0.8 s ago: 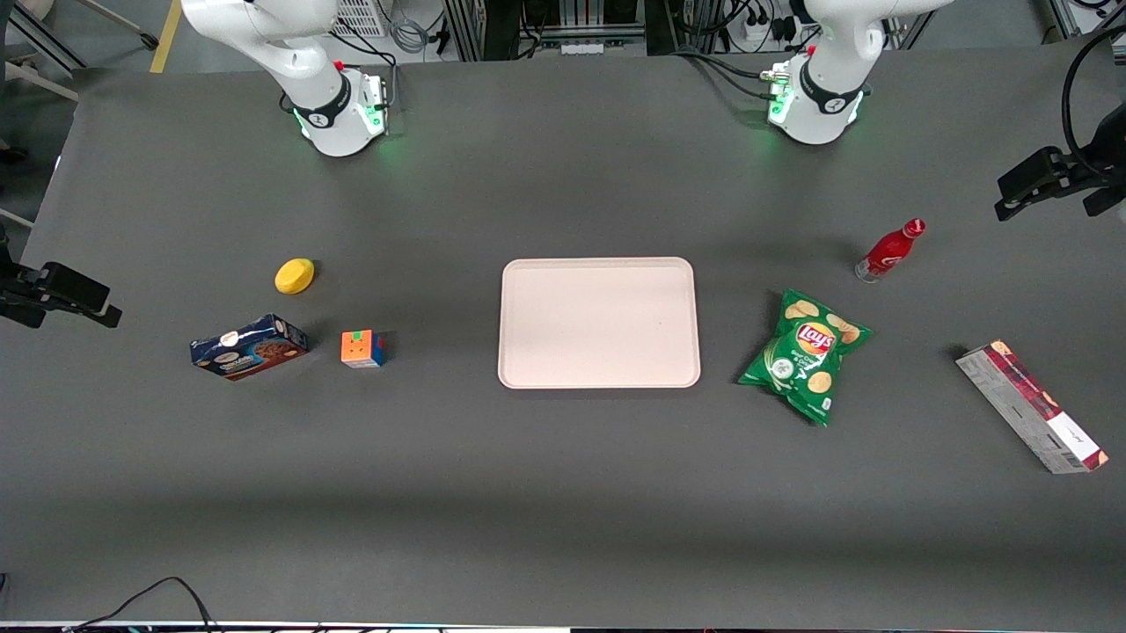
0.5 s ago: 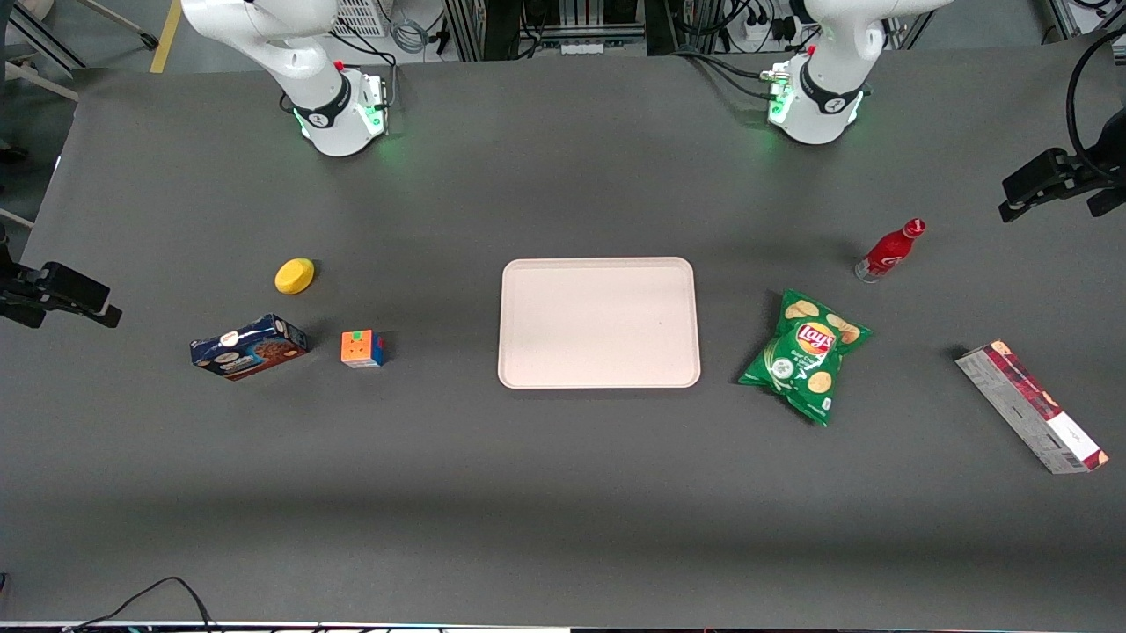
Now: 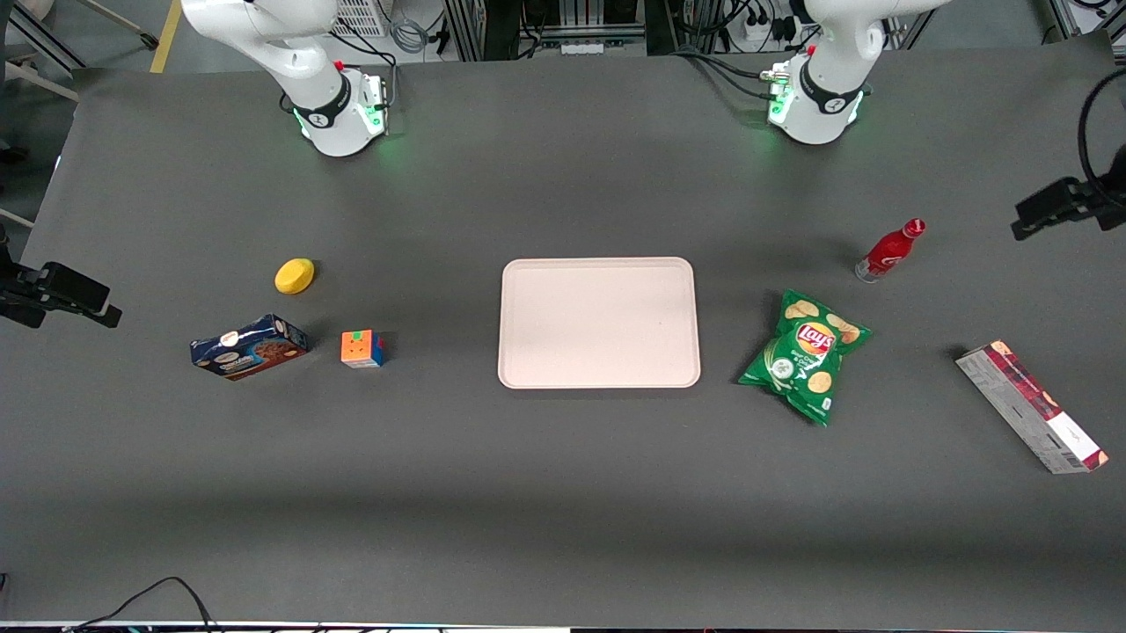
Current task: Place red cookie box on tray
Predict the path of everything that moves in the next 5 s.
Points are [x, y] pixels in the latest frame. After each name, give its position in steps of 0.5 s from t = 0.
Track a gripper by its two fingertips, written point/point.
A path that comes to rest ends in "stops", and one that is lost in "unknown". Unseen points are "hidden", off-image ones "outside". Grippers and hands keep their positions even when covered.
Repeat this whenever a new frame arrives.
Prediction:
red cookie box: [1031, 406] [1031, 406] [1031, 406] [1031, 406] [1031, 406] [1031, 406] [1036, 408] [1008, 387] [850, 339] [706, 316] [668, 315]
gripper: [1022, 235]/[1101, 225] [1078, 325]/outside [1051, 392]/[1100, 367] [1046, 403]/[1087, 376] [1029, 413]/[1065, 385] [1017, 416]/[1045, 394] [1026, 412]/[1035, 408] [1021, 393]/[1030, 391] [834, 338]/[845, 341] [685, 301]/[695, 302] [657, 306]/[667, 306]

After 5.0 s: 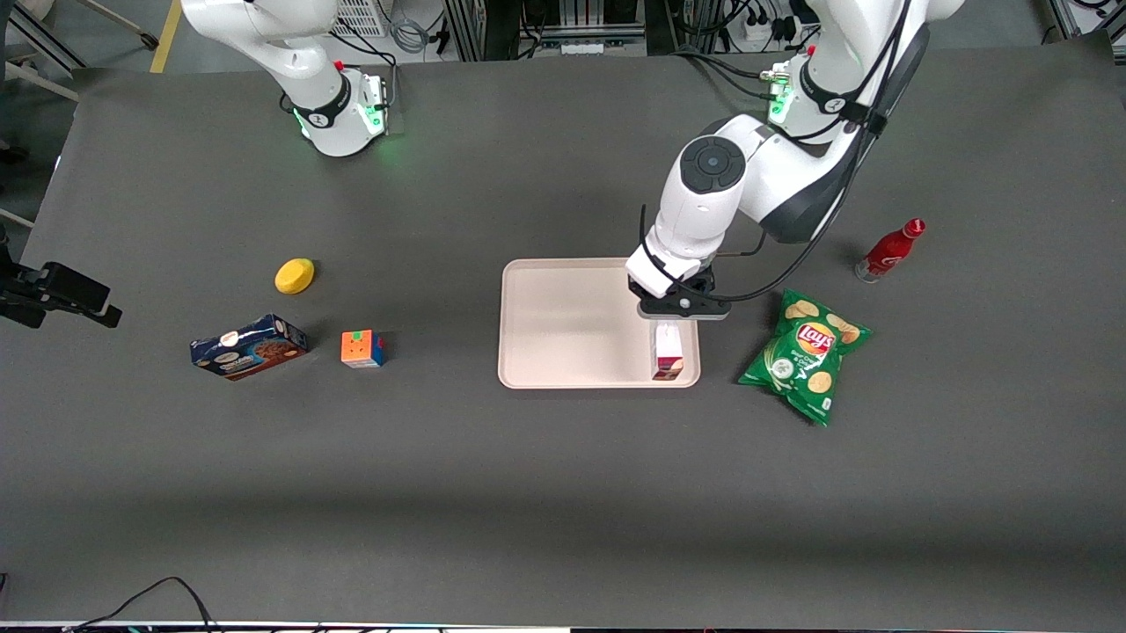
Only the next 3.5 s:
gripper: [657, 306]/[666, 306] [654, 306]/[663, 307] [664, 315]/[673, 315] [660, 319]/[676, 318] [644, 327]/[692, 325] [711, 356]/[767, 350] [910, 322]/[981, 314] [1012, 231]/[1095, 224]

